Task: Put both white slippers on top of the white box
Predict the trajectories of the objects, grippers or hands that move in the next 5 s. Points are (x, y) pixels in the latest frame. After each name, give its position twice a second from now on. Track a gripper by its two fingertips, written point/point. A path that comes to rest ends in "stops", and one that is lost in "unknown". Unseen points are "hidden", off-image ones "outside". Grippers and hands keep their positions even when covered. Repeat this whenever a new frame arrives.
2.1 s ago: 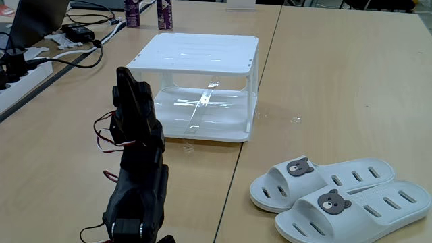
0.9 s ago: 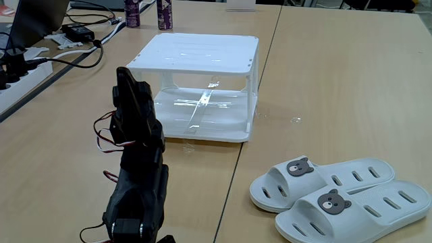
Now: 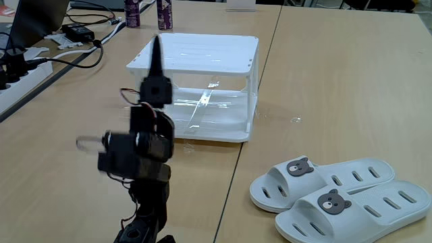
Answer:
white slipper with bear: (321, 183) (321, 183) (321, 183) (321, 183) (321, 183) (331, 180) (338, 175) (339, 175) (346, 148) (333, 31) (232, 16)
gripper: (159, 36)/(159, 36) (200, 112)/(200, 112) (238, 151)/(238, 151) (282, 166)/(279, 173) (296, 161)/(294, 170) (309, 151)/(308, 160) (328, 152)/(326, 161) (329, 150)/(327, 158) (339, 123)/(339, 124) (314, 4)/(315, 4) outside

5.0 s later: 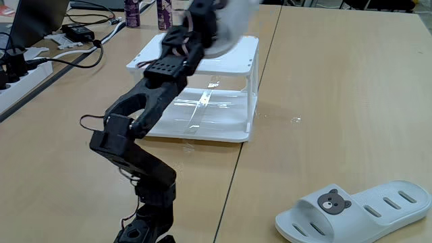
white slipper with bear: (232, 16) (136, 30) (139, 34) (149, 29) (154, 37) (158, 45) stops
gripper: outside outside outside outside (167, 6)/(165, 15) (167, 16)/(164, 34) (167, 16)/(164, 36) (164, 16)/(161, 37) outside outside (203, 92)/(203, 92)

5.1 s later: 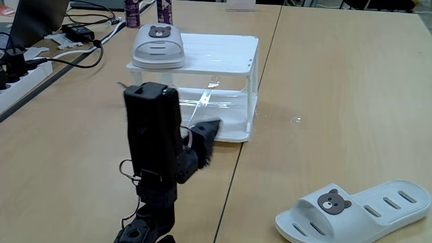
white slipper with bear: (353, 213) (353, 213) (353, 213) (353, 213) (358, 214) (368, 214) (381, 129) (330, 15) (237, 10) (209, 30) (218, 25)
gripper: (223, 121)/(223, 122) (293, 188)/(293, 188) (312, 196)/(309, 203) (334, 186)/(331, 199) (353, 184)/(351, 197) (357, 190)/(357, 190) (391, 84)/(391, 84) outside outside (192, 1)/(192, 1) outside

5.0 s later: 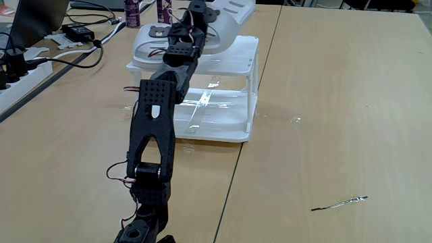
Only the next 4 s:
white slipper with bear: (218, 25) (219, 36) (219, 47) stops
gripper: outside (216, 5)/(216, 5) (207, 17)/(206, 23) (207, 25)/(205, 37) (204, 22)/(201, 37) (201, 31)/(197, 48) outside outside (129, 51)/(129, 51)

